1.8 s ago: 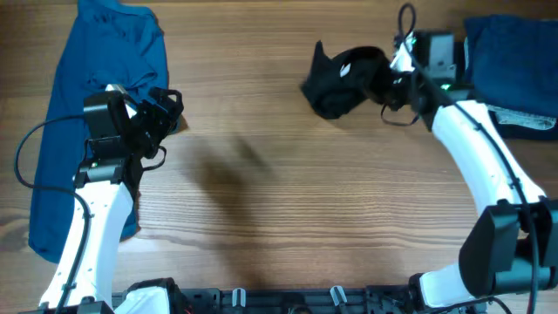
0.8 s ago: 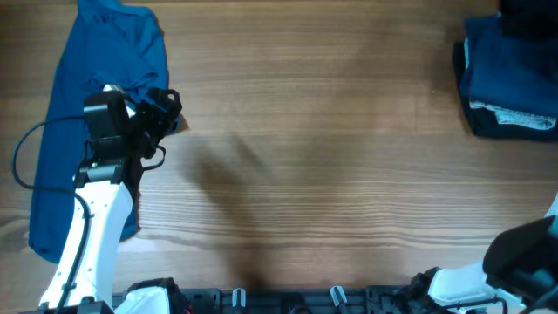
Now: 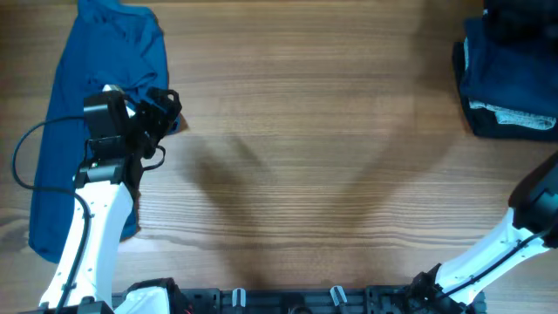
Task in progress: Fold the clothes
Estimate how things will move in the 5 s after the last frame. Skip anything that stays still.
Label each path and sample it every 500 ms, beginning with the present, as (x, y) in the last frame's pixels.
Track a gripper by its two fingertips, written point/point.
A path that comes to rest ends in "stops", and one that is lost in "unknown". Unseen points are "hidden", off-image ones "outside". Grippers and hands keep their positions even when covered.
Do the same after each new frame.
black garment with white logo: (525, 13) (526, 34) (527, 47) (526, 46) (525, 51) stops
robot's left gripper: (154, 127)/(174, 95) (154, 127)/(174, 95) (154, 127)/(175, 95) (155, 128)/(175, 96) (154, 128)/(175, 96) (155, 128)/(175, 96) (154, 128)/(175, 96) (154, 128)/(174, 96) (149, 118)/(173, 89) (130, 115)/(167, 96) (110, 132)/(152, 109)
robot's right gripper: (549, 5)/(549, 6) (550, 79)/(547, 94) (551, 19)/outside outside (499, 36)/(527, 50) (513, 12)/(550, 25) (511, 55)/(512, 56) (510, 47)/(525, 52) outside (398, 16)/(433, 8) (340, 55)/(376, 44)

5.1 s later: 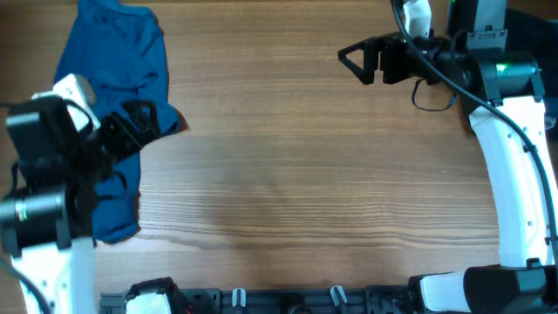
robot's left gripper: (108, 129)/(150, 104) (91, 115)/(130, 87) (90, 114)/(129, 86) (72, 105)/(116, 76) (90, 135)/(132, 119) (122, 162)/(161, 153) (130, 173)/(167, 162) stops
robot's right gripper: (342, 54)/(378, 44) (352, 51)/(392, 43) (360, 48)/(403, 41) (360, 48)/(404, 41) (361, 48)/(404, 41) (361, 47)/(404, 41) (361, 48)/(404, 41) (361, 48)/(404, 41) (370, 34)/(419, 22) (380, 128)/(432, 109) (373, 166)/(418, 152)

